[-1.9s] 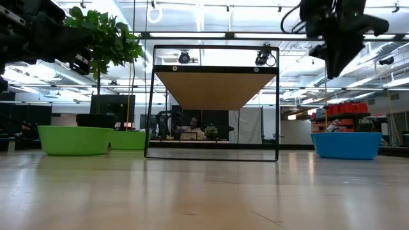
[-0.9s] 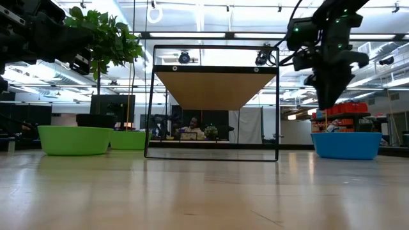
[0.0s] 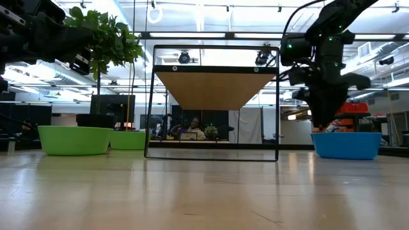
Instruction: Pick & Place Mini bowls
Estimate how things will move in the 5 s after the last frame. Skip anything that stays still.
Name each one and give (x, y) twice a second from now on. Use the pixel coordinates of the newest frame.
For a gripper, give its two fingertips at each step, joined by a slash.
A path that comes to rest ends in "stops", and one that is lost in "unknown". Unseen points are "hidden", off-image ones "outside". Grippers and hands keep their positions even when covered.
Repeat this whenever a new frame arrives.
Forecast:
blue mini bowl: (346, 146) (345, 146) (345, 146) (345, 146) (345, 146) (346, 146) (346, 146) (344, 136) (337, 115) (319, 79) (291, 49)
robot's right gripper: (323, 126)/(317, 127) (326, 133)/(318, 133) (323, 132)/(315, 131) (323, 134)/(315, 133) (322, 136)/(314, 135) (319, 136)/(317, 136) (318, 136)/(318, 136) (327, 126)/(327, 126) (320, 104)/(320, 104) (306, 69)/(306, 69) (292, 44)/(292, 44)

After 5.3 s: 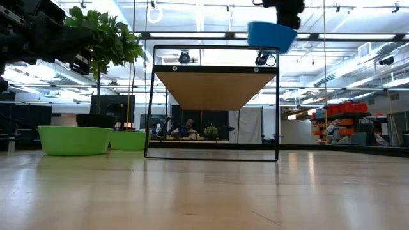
blue mini bowl: (271, 37) (235, 33) (214, 38) (211, 42) (208, 44) (203, 45) (202, 54) (211, 65) hidden hidden hidden
robot's right gripper: (277, 38)/(277, 38) (245, 34)/(245, 34) (229, 43)/(229, 43) (228, 45)/(228, 45) (225, 46)/(225, 46) (218, 49)/(218, 49) (219, 61)/(219, 61) (231, 70)/(231, 70) (232, 78)/(232, 78) stops

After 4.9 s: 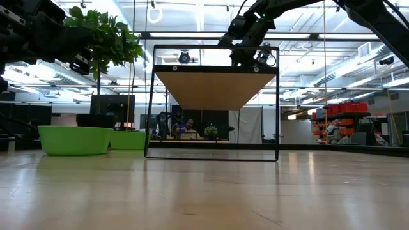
robot's right gripper: (231, 77)/(233, 79) (225, 67)/(227, 70) (225, 54)/(225, 56) (258, 53)/(259, 55) (313, 52)/(313, 54) (336, 53)/(334, 55) (369, 37)/(366, 39) outside outside outside outside

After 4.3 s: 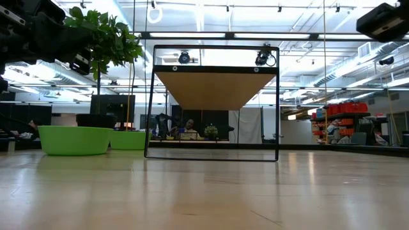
robot's right gripper: outside outside outside outside outside outside outside outside (370, 6)/(370, 6) outside (238, 13)/(238, 13)

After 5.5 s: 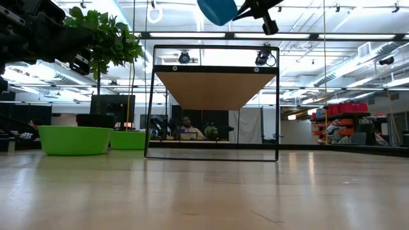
blue mini bowl: (217, 6) (210, 10) (206, 42) (212, 63) hidden hidden hidden hidden hidden hidden hidden
robot's right gripper: (233, 20)/(233, 20) (226, 22)/(226, 22) (223, 49)/(223, 49) (230, 69)/(230, 69) (235, 79)/(235, 79) (233, 78)/(235, 79) (230, 70)/(233, 72) (230, 67)/(233, 69) (222, 55)/(223, 56) (241, 39)/(241, 39) (254, 12)/(254, 13)

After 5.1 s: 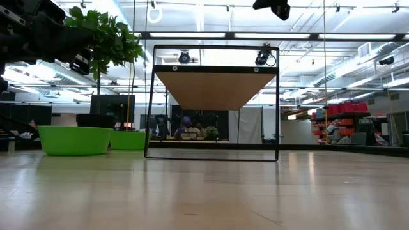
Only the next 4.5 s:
robot's right gripper: (255, 9)/(255, 10) outside outside outside outside outside outside outside outside outside

